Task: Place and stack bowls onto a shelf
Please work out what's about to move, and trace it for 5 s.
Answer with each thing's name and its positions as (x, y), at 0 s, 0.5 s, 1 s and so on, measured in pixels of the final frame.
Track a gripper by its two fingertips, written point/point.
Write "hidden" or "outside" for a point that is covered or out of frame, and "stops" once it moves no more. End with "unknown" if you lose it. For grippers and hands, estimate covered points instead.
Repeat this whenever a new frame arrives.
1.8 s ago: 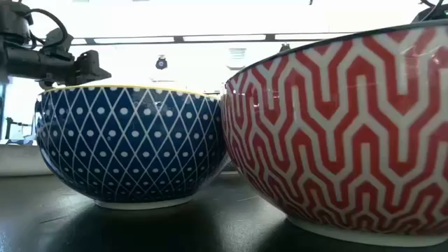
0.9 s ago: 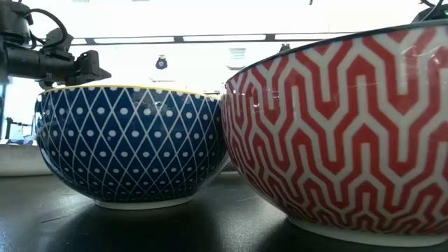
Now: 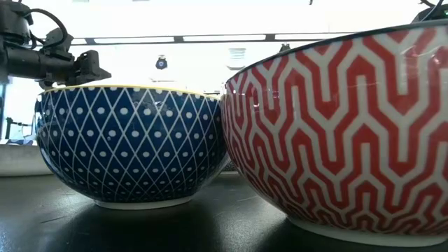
left gripper: (111, 75)/(109, 77) (111, 75)/(109, 77) (111, 75)/(109, 77) (111, 75)/(109, 77) (111, 75)/(109, 77) (111, 75)/(109, 77) (111, 75)/(109, 77) (111, 75)/(109, 77) (113, 68)/(106, 72) (124, 56)/(118, 64) (140, 44)/(139, 57)

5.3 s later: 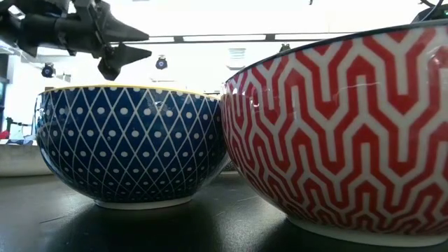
left gripper: (149, 37)/(152, 53) (169, 53)/(171, 68) (182, 92)/(179, 90) (195, 118)/(191, 115) (195, 137)/(191, 134) (186, 134)/(183, 132) (166, 127)/(163, 126) (133, 120)/(131, 120) (119, 136)/(117, 135) (120, 145)/(118, 144) (121, 145)/(118, 143)

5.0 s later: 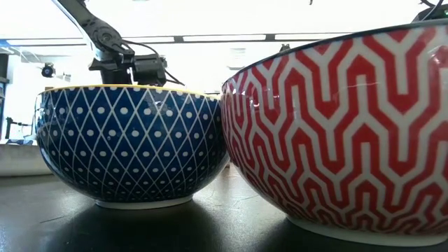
blue lattice-patterned bowl: (134, 146) (134, 146) (134, 146) (134, 146) (134, 146) (134, 146) (134, 134) (134, 106) (135, 100) (134, 97) (127, 107)
left gripper: (121, 145)/(118, 143) (135, 125)/(135, 119) (149, 104)/(152, 96) (156, 91)/(163, 80) (134, 103)/(146, 97) (112, 116)/(130, 114) (122, 113)/(129, 112) (129, 91)/(133, 90) (127, 87)/(130, 86) (124, 86)/(126, 84) (112, 98)/(115, 96)

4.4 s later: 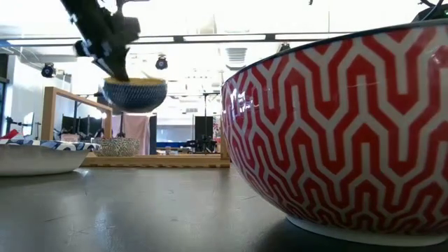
blue lattice-patterned bowl: (135, 95) (128, 105) (121, 115) (118, 126) (115, 137) stops
left gripper: (126, 83)/(128, 82) (114, 95)/(117, 94) (102, 107)/(106, 106) (109, 104)/(115, 103) (121, 97)/(130, 97) (137, 79)/(145, 76) (153, 59)/(160, 50) (160, 87)/(165, 80) (160, 84)/(165, 78) (161, 81)/(165, 75) (161, 78)/(165, 72)
right gripper: (374, 76)/(372, 78) (374, 76)/(372, 78) (374, 76)/(372, 78) (374, 76)/(372, 78) (374, 76)/(372, 78) (374, 76)/(372, 78) (374, 76)/(372, 78) (374, 76)/(372, 78) (368, 75)/(365, 78) (362, 74)/(357, 77) (356, 74)/(350, 77)

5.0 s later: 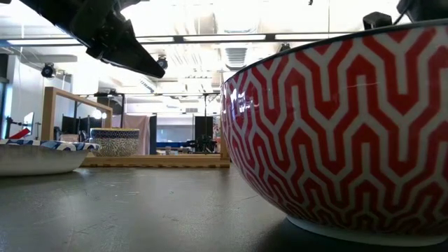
left gripper: (161, 78)/(165, 72) (160, 76)/(164, 70) (159, 73)/(162, 67) (158, 71)/(161, 64) (162, 64)/(166, 53) (166, 61)/(168, 49) (167, 59)/(169, 47) (167, 59)/(169, 47) (167, 59)/(169, 47) (167, 59)/(170, 46) (169, 56)/(172, 43)
right gripper: (356, 74)/(350, 77) (377, 85)/(369, 88) (399, 97)/(387, 98) (420, 109)/(406, 109) outside outside outside outside outside outside (351, 7)/(349, 4)

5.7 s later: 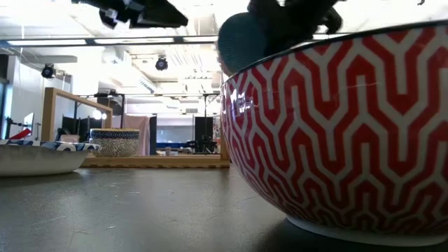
orange bowl with teal interior: (248, 46) (221, 31) (208, 26) (200, 27) (196, 27) (189, 31) (182, 44) (175, 58) (170, 73) (166, 89) (163, 102)
left gripper: (183, 26)/(188, 20) (195, 7)/(200, 3) (194, 8)/(201, 4) (190, 15)/(197, 11) (185, 19)/(189, 16) (178, 24)/(182, 20) (177, 40)/(181, 35) (175, 56)/(179, 50) (170, 72)/(174, 66) (163, 88)/(167, 84) (158, 100)/(161, 98)
right gripper: (256, 23)/(252, 19) (225, 16)/(221, 11) (213, 15)/(212, 10) (209, 22)/(213, 18) (206, 31)/(225, 31) (196, 24)/(221, 27) outside outside outside outside outside

